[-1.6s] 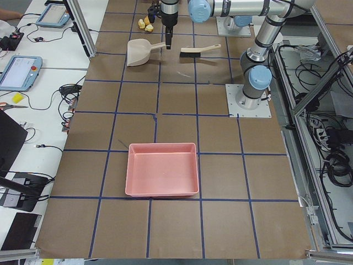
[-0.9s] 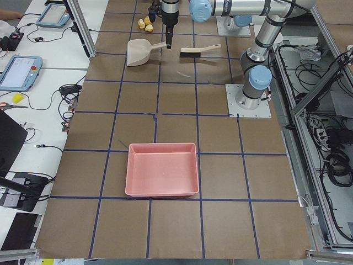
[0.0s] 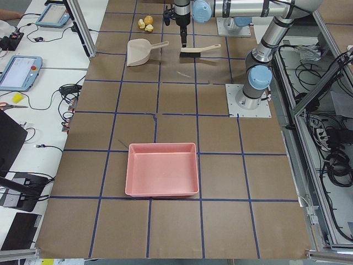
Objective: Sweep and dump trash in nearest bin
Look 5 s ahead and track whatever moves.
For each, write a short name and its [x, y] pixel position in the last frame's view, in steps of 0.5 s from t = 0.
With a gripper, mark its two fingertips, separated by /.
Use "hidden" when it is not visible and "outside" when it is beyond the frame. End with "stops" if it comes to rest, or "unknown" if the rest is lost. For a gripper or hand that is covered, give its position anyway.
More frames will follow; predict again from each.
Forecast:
hand brush with black bristles: [196, 51] [196, 51] [196, 51] [196, 51] [196, 51] [196, 51] [196, 50] [197, 47] [197, 42] [197, 37] [188, 40]
robot's left gripper: [185, 48]/[184, 37] [199, 47]/[197, 38] [205, 49]/[204, 40] [210, 50]/[210, 41] [214, 51]/[215, 42] [214, 53]/[215, 44] [214, 52]/[214, 47] [214, 51]/[214, 48] [215, 46]/[215, 44] [217, 36]/[217, 34] [208, 34]/[208, 31]
robot's right gripper: outside outside outside outside outside outside outside outside outside outside [165, 19]/[165, 12]

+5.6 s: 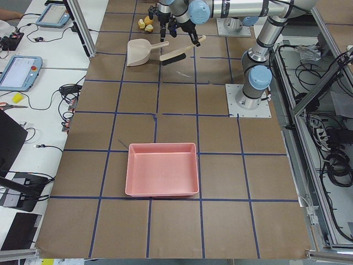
hand brush with black bristles: [178, 54] [175, 58] [172, 62] [169, 65] [169, 65] [168, 64] [163, 64] [156, 59] [149, 49] [148, 39] [150, 31]
beige dustpan: [141, 51] [141, 51] [141, 51] [141, 51] [139, 47] [138, 43] [142, 27] [146, 12] [147, 4] [149, 2] [150, 4]
robot's left gripper: [199, 47]/[198, 43] [190, 54]/[189, 50] [190, 61]/[189, 57] [190, 61]/[190, 58] [190, 60]/[190, 57] [190, 60]/[189, 57] [187, 61]/[187, 58] [177, 60]/[177, 57] [169, 50]/[169, 47] [164, 36]/[163, 34] [169, 28]/[169, 25]
robot's right gripper: [162, 43]/[162, 35] [164, 46]/[164, 39] [163, 49]/[163, 42] [162, 50]/[162, 44] [162, 49]/[162, 46] [159, 43]/[159, 40] [161, 22]/[160, 19] outside outside outside outside

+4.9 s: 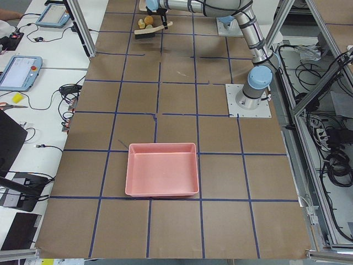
hand brush with black bristles: [149, 31] [152, 29] [153, 27] [151, 25] [154, 20] [156, 13] [158, 5] [155, 11] [152, 19] [151, 21] [153, 17]
beige dustpan: [150, 3] [151, 8] [151, 10] stops
round orange-brown food piece: [148, 20] [148, 20] [148, 19] [148, 18] [147, 14] [147, 12] stops
oblong yellow food piece: [142, 24] [142, 23] [141, 23] [141, 22] [141, 19] [142, 18] stops
small yellow food chunk: [149, 28] [149, 27] hidden hidden hidden hidden [152, 18] stops
robot's left gripper: [167, 30]/[167, 27] [173, 26]/[172, 24] [169, 28]/[169, 25] [169, 25]/[168, 22] [172, 22]/[172, 19] [170, 16]/[171, 13] [172, 13]/[174, 11] [168, 13]/[169, 10] [165, 18]/[165, 15] [169, 23]/[168, 20] [172, 21]/[172, 18]

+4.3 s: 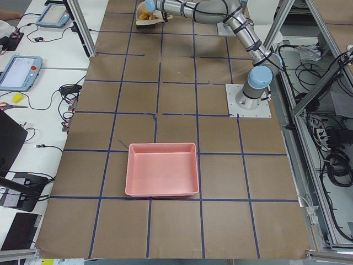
hand brush with black bristles: [150, 23] [152, 19] [155, 14] [154, 11] [149, 11] [147, 12] [167, 31] [182, 43] [186, 44] [190, 45] [191, 51]
beige dustpan: [150, 11] [150, 11] [150, 11] [150, 9] [149, 5] [149, 2] hidden hidden hidden hidden hidden
round orange-brown food piece: [146, 11] [146, 11] [146, 11] [146, 9] [146, 5] [146, 1] hidden hidden hidden hidden hidden
oblong yellow food piece: [143, 17] [143, 16] [143, 15] [143, 13] [143, 7] [143, 3] hidden hidden hidden hidden hidden
small yellow food chunk: [152, 18] [152, 17] [152, 16] [152, 14] [153, 9] [153, 4] hidden hidden hidden hidden hidden
robot's left gripper: [167, 23]/[167, 20] [171, 22]/[171, 19] [173, 19]/[173, 17] [172, 15]/[173, 13] [171, 10]/[172, 8] [165, 15]/[165, 12] [187, 31]/[187, 28] [205, 43]/[204, 40] [209, 43]/[209, 41] [209, 46]/[209, 43] [211, 51]/[211, 48]

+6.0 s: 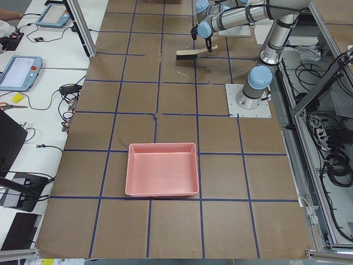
beige dustpan: hidden hidden hidden hidden hidden [140, 2] [139, 13] [138, 27] [138, 38] [139, 42] [139, 46]
robot's left gripper: [210, 53]/[210, 50] [210, 54]/[209, 45] [207, 49]/[206, 40] [189, 37]/[190, 27] [174, 34]/[174, 23] [172, 39]/[172, 29] [173, 42]/[174, 31] [175, 42]/[175, 31] [175, 46]/[176, 35] [174, 53]/[175, 42] [174, 54]/[176, 42]
robot's right gripper: outside outside outside outside outside outside outside [155, 18]/[155, 16] [159, 34]/[159, 31] [160, 42]/[160, 39] [159, 43]/[159, 40]

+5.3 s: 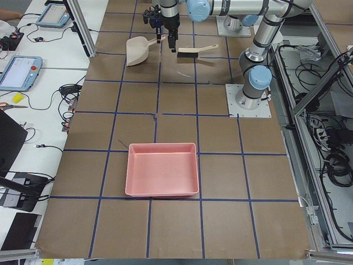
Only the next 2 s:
robot's right gripper: [159, 44]/[159, 41] [161, 45]/[161, 40] [159, 37]/[159, 29] [166, 2]/outside outside

